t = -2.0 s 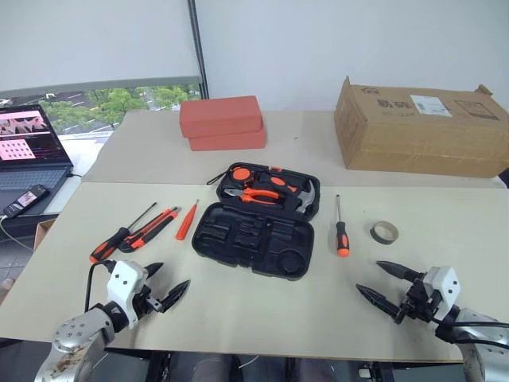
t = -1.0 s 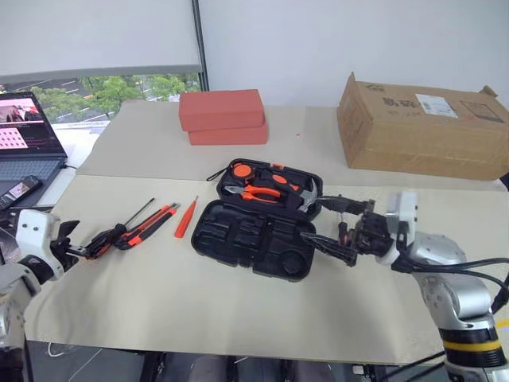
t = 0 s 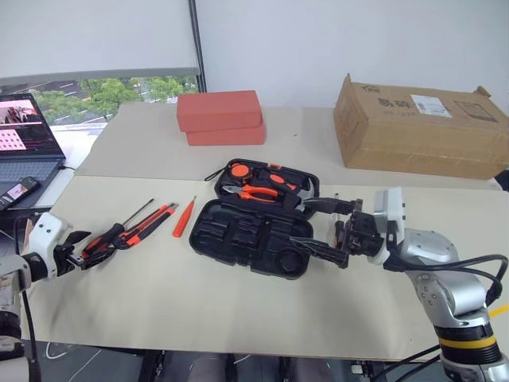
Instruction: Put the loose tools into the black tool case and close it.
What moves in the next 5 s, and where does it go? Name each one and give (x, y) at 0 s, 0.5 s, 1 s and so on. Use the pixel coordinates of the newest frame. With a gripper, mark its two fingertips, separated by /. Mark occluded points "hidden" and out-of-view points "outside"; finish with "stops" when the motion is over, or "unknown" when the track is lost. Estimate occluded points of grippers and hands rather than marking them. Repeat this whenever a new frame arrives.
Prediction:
black and orange screwdriver: (116, 229) (107, 228) (114, 169) (228, 190) (244, 208) (249, 213) stops
left gripper: (91, 232)/(116, 248) (90, 236)/(104, 244) (97, 180)/(111, 189) (213, 185)/(212, 197) (228, 201)/(227, 209) (235, 201)/(233, 211) (240, 198)/(238, 206) (250, 205)/(248, 209) (251, 213)/(250, 217) (249, 191)/(248, 195) (220, 189)/(215, 208)
right gripper: (302, 202)/(289, 238) (300, 199)/(287, 236) (311, 202)/(301, 238) (333, 211)/(320, 244) (351, 218)/(332, 250) (356, 220)/(335, 251) (354, 220)/(334, 251) (350, 218)/(331, 249) (350, 221)/(330, 253) (349, 224)/(328, 255) (355, 232)/(326, 241)

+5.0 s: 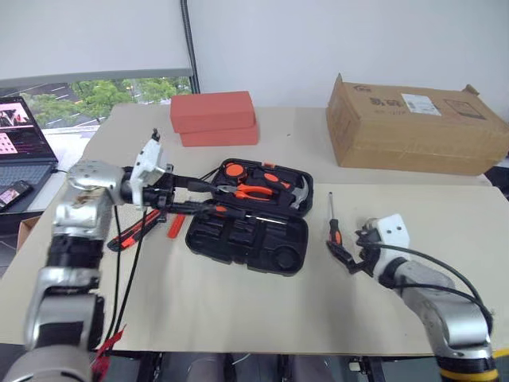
black and orange screwdriver: (334, 226) (335, 224) (329, 181) (268, 216) (268, 226) (268, 226) (266, 228) (262, 233) stops
left gripper: (220, 189)/(215, 208) (222, 205)/(213, 250) (210, 194)/(214, 235) (184, 209)/(195, 247) (178, 209)/(192, 248) (181, 206)/(195, 244) (180, 205)/(194, 243) (179, 204)/(192, 241) (180, 205)/(193, 243) (180, 205)/(192, 243) (170, 206)/(186, 238)
right gripper: (355, 232)/(326, 241) (341, 230)/(331, 237) (344, 189)/(332, 197) (283, 212)/(279, 230) (276, 210)/(272, 232) (267, 194)/(259, 211) (262, 209)/(260, 213) (260, 208)/(258, 212) (262, 226)/(260, 230) (261, 215)/(259, 219) (262, 211)/(260, 217)

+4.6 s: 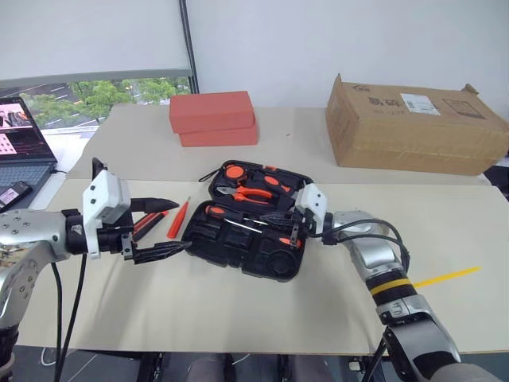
orange voltage tester pen: (180, 219) (180, 219) (180, 219) (180, 219) (180, 219) (180, 219) (180, 218) (179, 208) (201, 208) (224, 223) (226, 225)
left gripper: (180, 205)/(192, 243) (167, 206)/(185, 237) (154, 207)/(177, 232) (165, 208)/(191, 226) (169, 207)/(192, 220) (168, 209)/(185, 217) (173, 215)/(190, 223) (173, 210)/(183, 214) (195, 205)/(197, 215) (218, 216)/(214, 227) (223, 217)/(217, 229)
right gripper: (261, 214)/(259, 218) (262, 210)/(260, 217) (263, 206)/(261, 215) (275, 193)/(266, 221) (280, 191)/(271, 224) (280, 191)/(271, 223) (282, 190)/(272, 221) (282, 185)/(271, 215) (286, 184)/(275, 213) (293, 185)/(282, 215) (296, 186)/(284, 216)

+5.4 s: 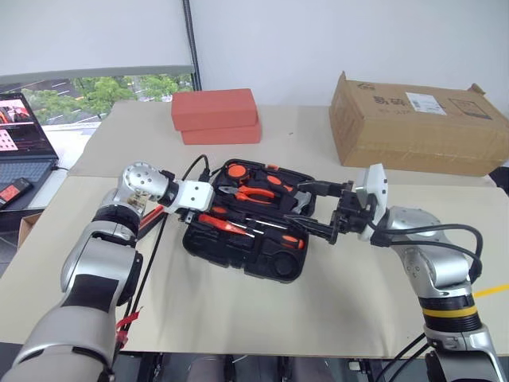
left gripper: (223, 213)/(215, 230) (226, 205)/(222, 218) (227, 205)/(227, 211) (231, 219)/(230, 225) (229, 209)/(222, 233) (232, 214)/(224, 233) (235, 210)/(225, 231) (231, 213)/(222, 231) (231, 211)/(223, 231) (224, 213)/(221, 217) (219, 214)/(216, 220)
right gripper: (296, 185)/(283, 216) (294, 188)/(281, 218) (291, 189)/(279, 220) (290, 192)/(277, 222) (289, 196)/(279, 228) (285, 199)/(274, 231) (285, 197)/(273, 229) (284, 197)/(273, 229) (281, 197)/(270, 228) stops

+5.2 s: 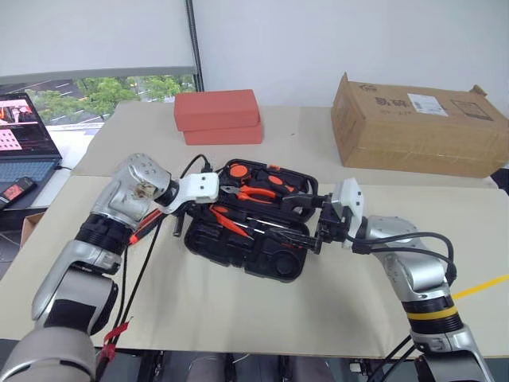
orange voltage tester pen: (229, 224) (222, 233) (227, 232) (228, 231) (227, 230) (226, 230) (222, 228) stops
left gripper: (217, 215)/(214, 220) (220, 211)/(217, 215) (214, 217)/(212, 221) (222, 221)/(219, 225) (232, 225)/(230, 229) (243, 229)/(240, 233) (232, 225)/(230, 229) (225, 215)/(223, 219) (217, 217)/(215, 221) (221, 210)/(219, 215) (187, 201)/(190, 206)

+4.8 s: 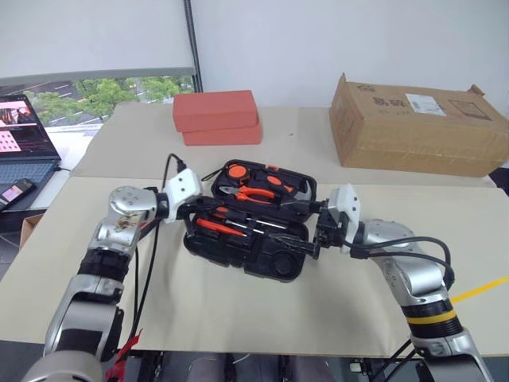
orange and black utility knife: (140, 228) (141, 227) (143, 227) (143, 224) (204, 213) (226, 235) (229, 246) (230, 248) stops
left gripper: (224, 202)/(222, 207) (162, 204)/(171, 213) (143, 214)/(162, 232) (141, 218)/(155, 230) (203, 205)/(203, 223) (226, 226)/(219, 245) (227, 236)/(218, 253) (234, 235)/(229, 252) (240, 232)/(239, 241) (239, 234)/(239, 239) (239, 237)/(239, 242)
right gripper: (280, 204)/(269, 236) (278, 204)/(267, 236) (274, 202)/(264, 236) (274, 203)/(264, 237) (276, 201)/(267, 234) (285, 203)/(274, 237) (291, 210)/(280, 244) (291, 211)/(280, 245) (290, 212)/(280, 246) stops

